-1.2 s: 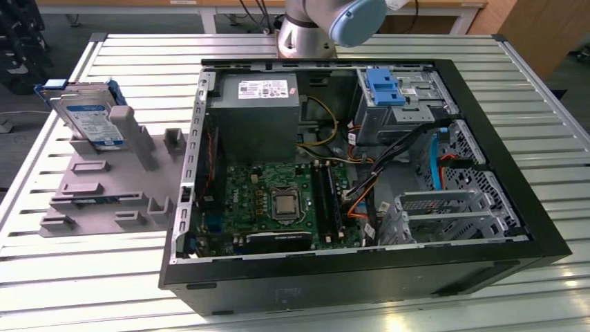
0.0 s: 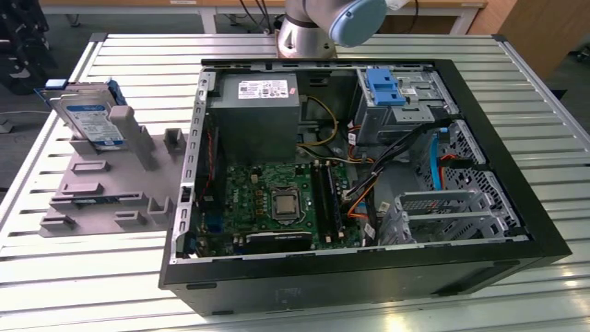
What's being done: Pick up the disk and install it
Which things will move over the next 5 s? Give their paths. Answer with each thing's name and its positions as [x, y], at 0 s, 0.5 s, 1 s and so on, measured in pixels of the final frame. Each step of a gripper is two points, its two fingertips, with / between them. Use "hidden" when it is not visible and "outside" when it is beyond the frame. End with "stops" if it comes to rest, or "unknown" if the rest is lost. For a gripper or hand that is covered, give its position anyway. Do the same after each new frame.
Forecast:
gripper: [53, 69]/[41, 88] [55, 72]/[44, 91] [57, 73]/[46, 92] [59, 75]/[49, 94] [60, 77]/[50, 96] [59, 79]/[49, 97] [61, 81]/[51, 99] [62, 82]/[52, 101] stops

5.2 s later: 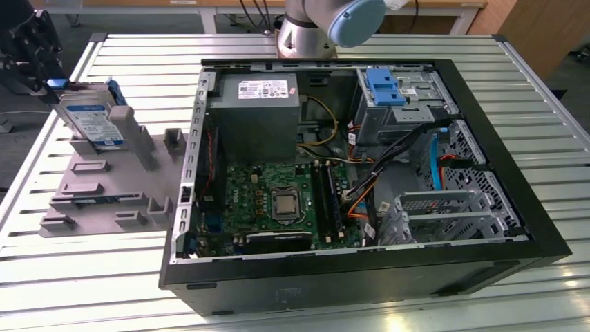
gripper: [65, 85]/[55, 104] [65, 86]/[56, 104] [66, 86]/[56, 105] [67, 87]/[58, 105] [68, 87]/[58, 105] [69, 88]/[60, 106] [71, 90]/[62, 108] stops

